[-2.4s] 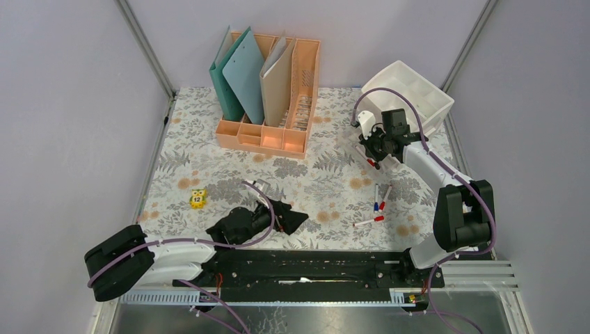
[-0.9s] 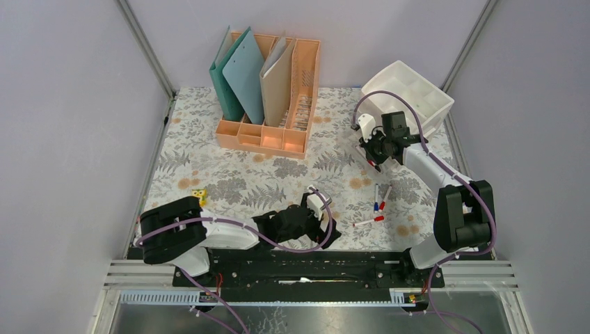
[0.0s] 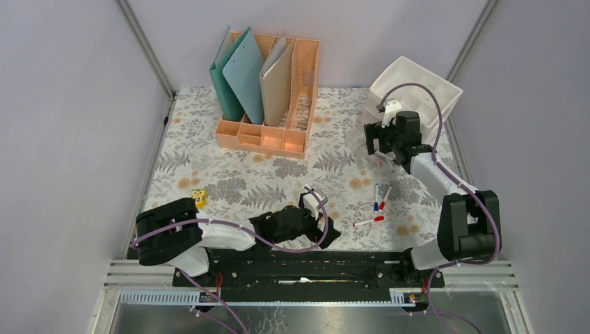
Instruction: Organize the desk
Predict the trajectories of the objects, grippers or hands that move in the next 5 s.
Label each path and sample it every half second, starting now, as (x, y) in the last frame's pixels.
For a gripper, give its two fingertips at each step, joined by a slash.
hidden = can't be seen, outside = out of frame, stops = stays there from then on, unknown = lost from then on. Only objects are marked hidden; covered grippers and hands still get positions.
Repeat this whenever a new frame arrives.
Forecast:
red-capped marker: (369, 221) (369, 221) (369, 221) (369, 221) (346, 216) (344, 180) (360, 156) (365, 154) stops
robot's left gripper: (323, 215)/(340, 233) (327, 216)/(343, 234) (355, 212)/(368, 231) (363, 218)/(366, 224) (343, 219)/(343, 219) (341, 182)/(341, 182) (361, 158)/(361, 158) (371, 143)/(371, 143) (370, 145)/(374, 138) (345, 154)/(352, 150) (291, 169)/(310, 173)
robot's right gripper: (368, 143)/(391, 136) (355, 142)/(375, 130) (359, 130)/(380, 112) (369, 148)/(390, 137) (369, 148)/(389, 138) (368, 149)/(389, 141) (380, 138)/(403, 134) (380, 137)/(403, 135) (380, 138)/(403, 135) (373, 148)/(394, 137) (371, 183)/(380, 158)

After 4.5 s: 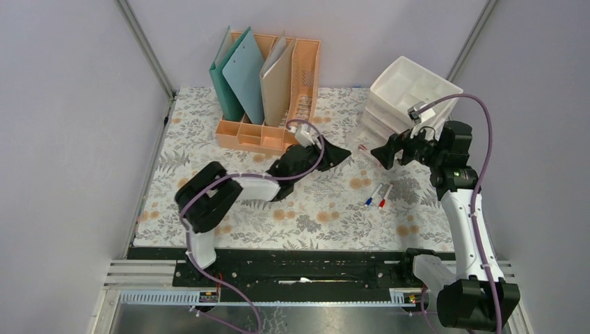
blue-capped marker: (373, 195) (373, 195) (373, 194) (372, 194) hidden hidden (367, 160) (375, 155) (377, 159) (379, 159) (384, 158)
robot's left gripper: (342, 155)/(350, 151) (287, 169)/(306, 174) (266, 186)/(284, 192) (267, 191)/(284, 196) (270, 194)/(287, 200) (274, 195)/(290, 201) (274, 194)/(289, 200) (284, 201)/(297, 209) (295, 206)/(306, 215) stops
robot's right gripper: (372, 150)/(392, 138) (372, 185)/(380, 160) (377, 202)/(371, 181) (374, 199)/(369, 188) (362, 191)/(362, 190) (355, 160)/(355, 158) (363, 164)/(363, 162) (373, 154)/(373, 152) (373, 161)/(374, 159) (377, 160)/(378, 158) (380, 158)/(381, 157)

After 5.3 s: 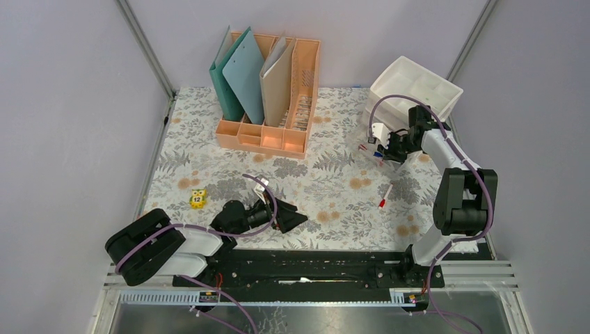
red-capped marker: (375, 159) (375, 159) (375, 159) (375, 159) (375, 159) (375, 159) (375, 159) (375, 159) (375, 159) (382, 155) (387, 151)
red-capped marker: (370, 153) (370, 153) (370, 153) (370, 153) (370, 153) (370, 153) (370, 153) (370, 153) (370, 153) (378, 151) (383, 148)
robot's left gripper: (298, 208)/(307, 216) (301, 208)/(310, 216) (313, 207)/(321, 216) (317, 211)/(326, 220) (318, 212)/(326, 221) (318, 213)/(327, 222) (318, 213)/(327, 222) (319, 214)/(328, 223) (326, 204)/(344, 214) stops
robot's right gripper: (384, 158)/(384, 156) (384, 158)/(384, 156) (384, 158)/(384, 156) (384, 157)/(384, 156) (385, 157)/(385, 156) (385, 157)/(385, 156) (385, 157)/(386, 155) (387, 156)/(387, 155) (387, 159)/(387, 158) (405, 136)/(406, 135) (410, 127)/(411, 125)

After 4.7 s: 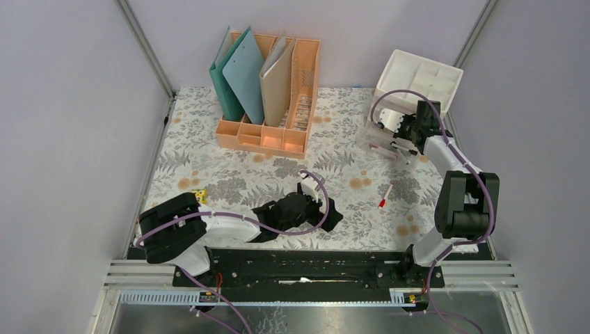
red-capped marker: (385, 196) (385, 196) (385, 196) (385, 196) (385, 196) (385, 196) (385, 196) (384, 195) (385, 181) (392, 149) (400, 135)
robot's left gripper: (323, 204)/(342, 215) (324, 204)/(343, 216) (324, 205)/(343, 217) (324, 206)/(343, 218) (331, 203)/(349, 216) (327, 201)/(346, 215) (319, 203)/(339, 217) (317, 203)/(337, 217) (315, 203)/(334, 216) stops
robot's right gripper: (410, 127)/(411, 126) (410, 123)/(411, 121) (410, 118)/(411, 116) (373, 152)/(388, 139) (376, 151)/(393, 138) (383, 182)/(393, 178) (381, 192)/(394, 187) (377, 196)/(387, 191) (383, 190)/(383, 190) (392, 128)/(392, 128) (390, 131)/(400, 124)

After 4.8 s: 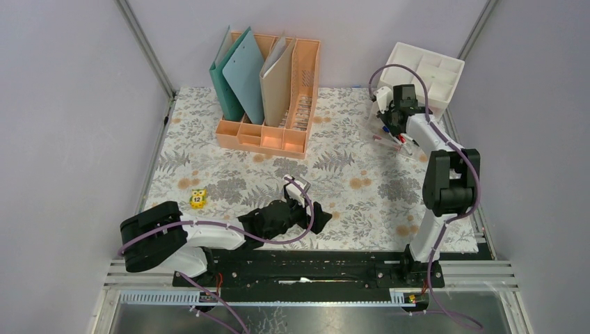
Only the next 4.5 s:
clear plastic drawer: (395, 136) (395, 136) (400, 125) (403, 118) stops
red-capped marker: (385, 141) (385, 141) hidden hidden hidden hidden (395, 120) stops
red-capped marker: (395, 132) (408, 142) hidden hidden hidden hidden hidden hidden hidden hidden
robot's left gripper: (312, 201)/(332, 214) (310, 202)/(330, 215) (310, 202)/(330, 215) (310, 203)/(330, 215) (308, 202)/(328, 215) (280, 155)/(304, 163) (237, 140)/(264, 141) (241, 153)/(266, 158) (245, 151)/(270, 157) (240, 149)/(266, 157)
robot's right gripper: (393, 130)/(396, 128) (385, 134)/(391, 130) (385, 150)/(385, 150) (391, 133)/(394, 131) (391, 133)/(397, 127) (389, 129)/(402, 119) (403, 125)/(418, 114) (403, 131)/(418, 120) (402, 131)/(417, 120) (380, 139)/(406, 133)

